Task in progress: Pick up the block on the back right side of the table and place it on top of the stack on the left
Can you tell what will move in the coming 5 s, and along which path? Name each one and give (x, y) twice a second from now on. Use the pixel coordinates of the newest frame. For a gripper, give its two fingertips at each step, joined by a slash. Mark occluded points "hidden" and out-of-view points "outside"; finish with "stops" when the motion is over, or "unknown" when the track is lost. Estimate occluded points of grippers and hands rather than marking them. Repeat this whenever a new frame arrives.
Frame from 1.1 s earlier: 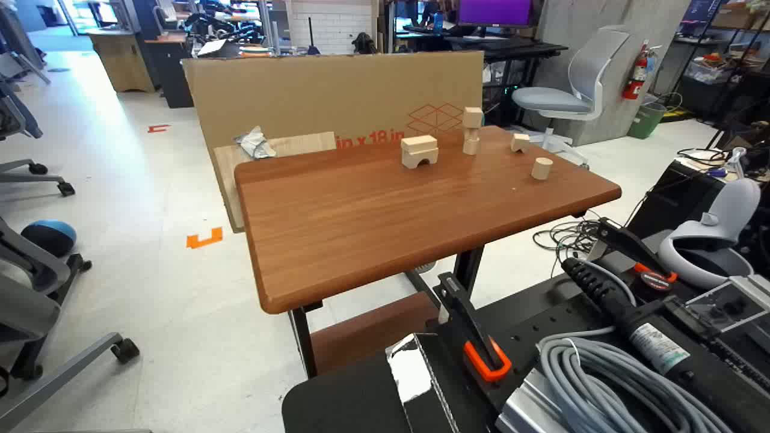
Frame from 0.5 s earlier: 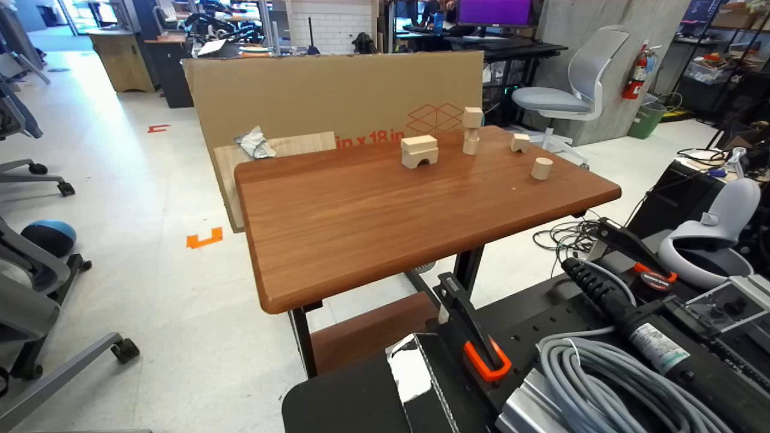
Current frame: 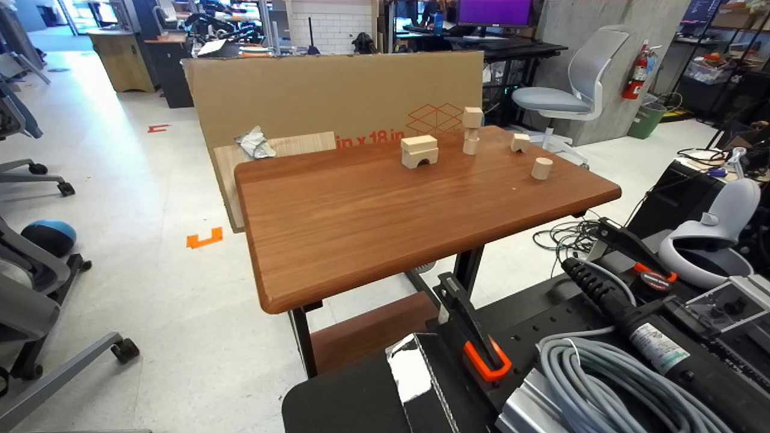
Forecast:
gripper: outside outside outside outside outside (632, 10)/(576, 7) (634, 36)/(584, 29) (602, 69)/(557, 61) (581, 103)/(538, 98) (564, 118)/(521, 117) (549, 133)/(508, 136)

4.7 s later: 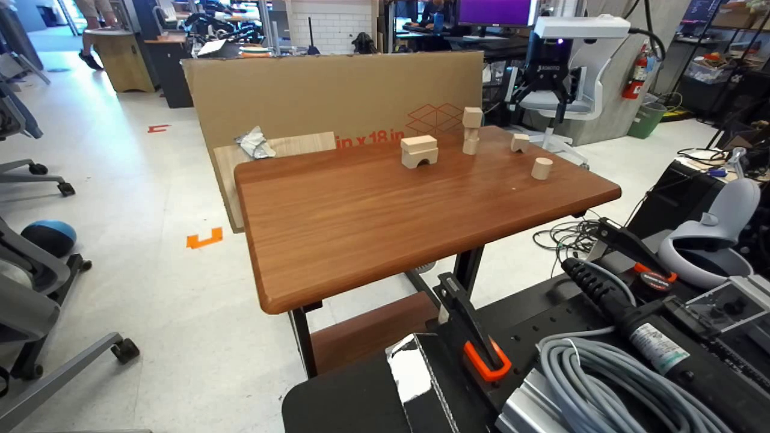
small wooden arch block: (520, 143) (520, 143) (528, 138) (523, 92) (492, 86) (457, 92) (432, 102) (427, 118) (424, 124) (422, 129) (421, 131)
gripper: (558, 124)/(516, 126) (541, 143)/(508, 146) (536, 146)/(522, 147) (533, 100)/(518, 101) (491, 72)/(475, 72) (450, 87)/(433, 87) (440, 113)/(424, 114) (434, 128)/(419, 130) (433, 130)/(418, 133) (430, 134)/(416, 137) (429, 137)/(415, 140)

